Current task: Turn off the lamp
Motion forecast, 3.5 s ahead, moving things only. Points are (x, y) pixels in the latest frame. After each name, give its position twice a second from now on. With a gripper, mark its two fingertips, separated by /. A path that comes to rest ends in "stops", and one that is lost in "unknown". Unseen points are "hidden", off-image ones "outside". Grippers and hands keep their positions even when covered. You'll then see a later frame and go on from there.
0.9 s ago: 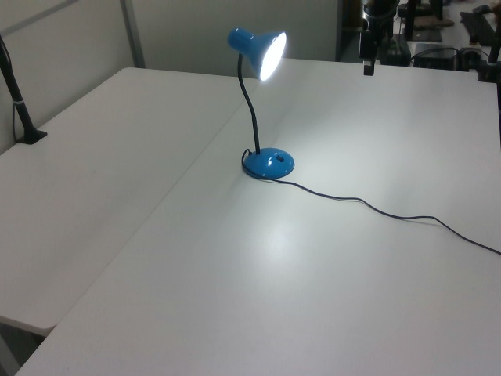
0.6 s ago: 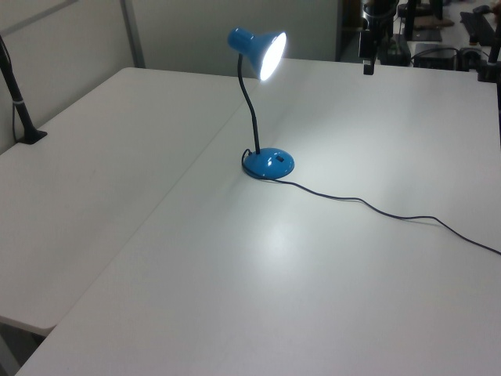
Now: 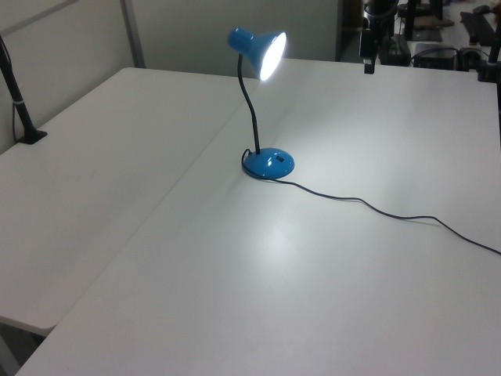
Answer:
black robot gripper: (369, 74)/(369, 70) (370, 80)/(369, 77) (333, 107)/(333, 104) (298, 135)/(300, 132) (283, 155)/(284, 152) (279, 161)/(281, 158) (284, 164)/(286, 161) (310, 146)/(311, 143)

